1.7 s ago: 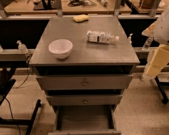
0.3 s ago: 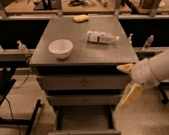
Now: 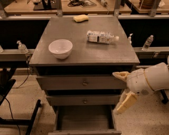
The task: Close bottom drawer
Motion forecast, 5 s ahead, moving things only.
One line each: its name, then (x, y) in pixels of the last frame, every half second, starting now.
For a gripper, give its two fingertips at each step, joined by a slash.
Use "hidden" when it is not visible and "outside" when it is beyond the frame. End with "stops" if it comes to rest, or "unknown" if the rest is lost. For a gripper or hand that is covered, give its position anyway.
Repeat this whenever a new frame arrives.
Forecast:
robot gripper with yellow fingers: (113, 74)/(116, 113) (107, 79)/(107, 116) (101, 85)/(98, 120) (88, 98)/(81, 134) (86, 100)/(79, 134) (90, 104)/(91, 134) (94, 105)/(99, 134) (96, 107)/(103, 134) (98, 111)/(105, 134) (99, 115)/(105, 134) (99, 119)/(103, 134)

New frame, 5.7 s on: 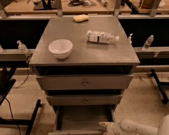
robot gripper with yellow fingers: (99, 123)/(101, 134) (98, 121)/(101, 134) (98, 121)/(101, 134) (98, 123)/(100, 134) (98, 125)/(100, 134) (98, 125)/(99, 133) (95, 121)/(96, 129) (93, 118)/(94, 127) (92, 125)/(93, 130) (91, 131)/(91, 134) (91, 134)/(91, 134)

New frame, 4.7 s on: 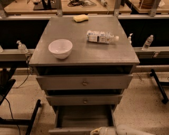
grey drawer with round knob: (85, 120) (85, 120) (85, 120) (85, 120) (85, 120) (85, 120) (85, 119) (85, 118) (85, 117) (85, 116) (85, 115)
robot gripper with yellow fingers: (91, 133)/(91, 134) (91, 134)/(92, 134) (92, 134)/(92, 134) (92, 134)/(92, 134) (91, 134)/(92, 134) (92, 134)/(92, 134) (93, 132)/(93, 134) (92, 130)/(92, 132) (92, 127)/(92, 128) (91, 125)/(91, 126) (91, 122)/(91, 124)

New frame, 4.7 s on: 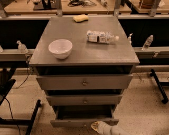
grey drawer with round knob: (85, 116) (85, 115) (85, 114) stops
robot gripper with yellow fingers: (91, 125)/(91, 126) (91, 121)/(91, 122) (90, 120)/(90, 121) (90, 120)/(90, 121) (90, 119)/(90, 120) (90, 118)/(90, 119) (90, 117)/(90, 119) (91, 117)/(91, 118) (92, 117)/(92, 118) (93, 118)/(93, 119) (93, 118)/(92, 119)

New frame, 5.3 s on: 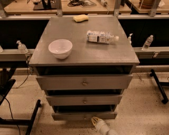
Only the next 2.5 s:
robot gripper with yellow fingers: (93, 117)/(92, 118) (93, 116)/(92, 117) (92, 115)/(91, 116) (93, 114)/(92, 115) stops

